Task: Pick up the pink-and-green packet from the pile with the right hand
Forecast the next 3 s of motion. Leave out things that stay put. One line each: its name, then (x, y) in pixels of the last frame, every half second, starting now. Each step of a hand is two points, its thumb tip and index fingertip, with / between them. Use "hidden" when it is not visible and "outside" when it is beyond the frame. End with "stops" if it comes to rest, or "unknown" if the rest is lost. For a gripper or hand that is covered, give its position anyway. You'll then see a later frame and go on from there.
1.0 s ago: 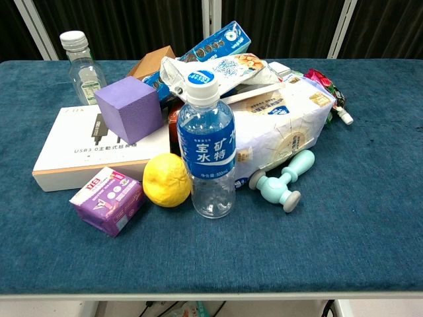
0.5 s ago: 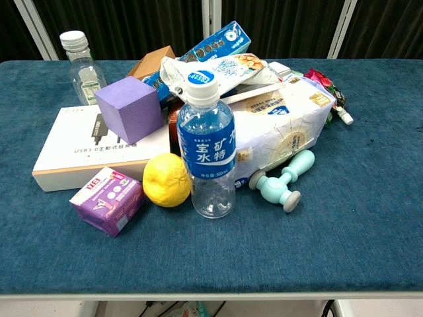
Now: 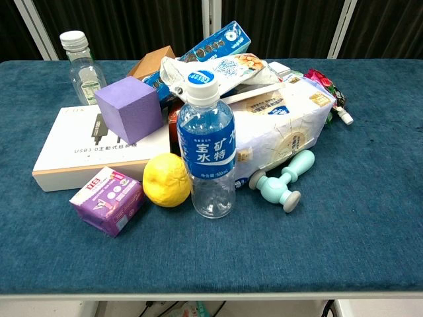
pink-and-green spouted packet: (327, 93) (327, 93) (327, 93) (326, 93) (333, 90) (346, 79) (320, 24)
five-fingered robot hand: outside (403, 110)/(389, 44) (344, 113)/(329, 57) (332, 115)/(321, 74) (335, 106)/(325, 75) (350, 90)/(343, 66) (324, 32)/(321, 13)

